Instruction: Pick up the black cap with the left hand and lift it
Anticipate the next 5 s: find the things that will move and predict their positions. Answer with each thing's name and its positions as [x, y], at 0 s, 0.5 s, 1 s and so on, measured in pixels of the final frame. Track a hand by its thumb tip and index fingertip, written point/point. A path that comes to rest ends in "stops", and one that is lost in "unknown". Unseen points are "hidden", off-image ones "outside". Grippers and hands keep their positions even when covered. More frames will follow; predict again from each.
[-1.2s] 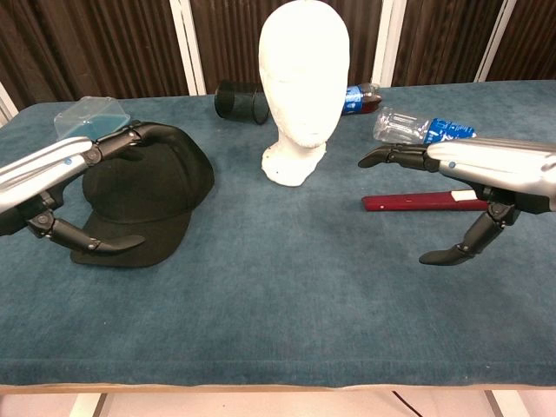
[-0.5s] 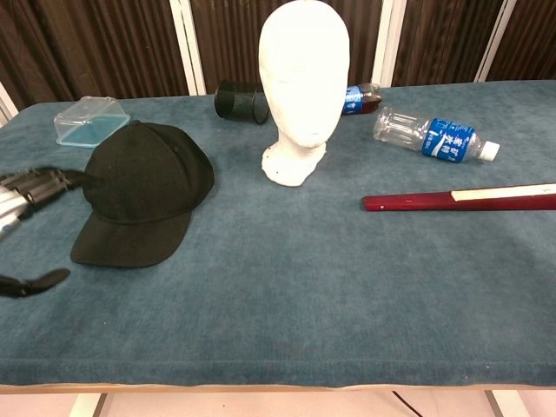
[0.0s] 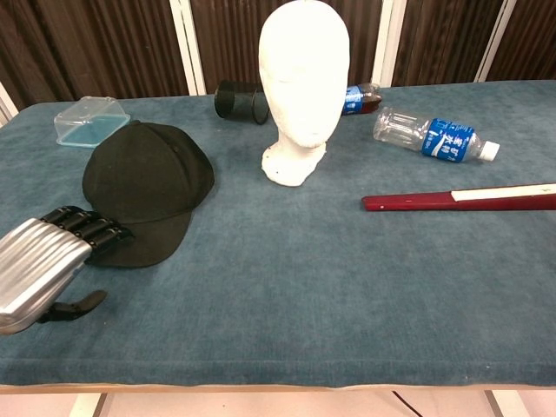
black baseball cap: [144, 193] [144, 194] [146, 186] [145, 155] [147, 77] hidden [242, 2] [295, 13] [328, 32] [316, 49] [316, 49]
left robot hand: [106, 294]/[133, 237] [117, 272]/[137, 226] [119, 255]/[134, 213] [106, 204]/[113, 166] [87, 149]/[83, 111] outside outside outside [285, 60]/[319, 7] [215, 81]/[245, 0] [133, 93]/[149, 0]

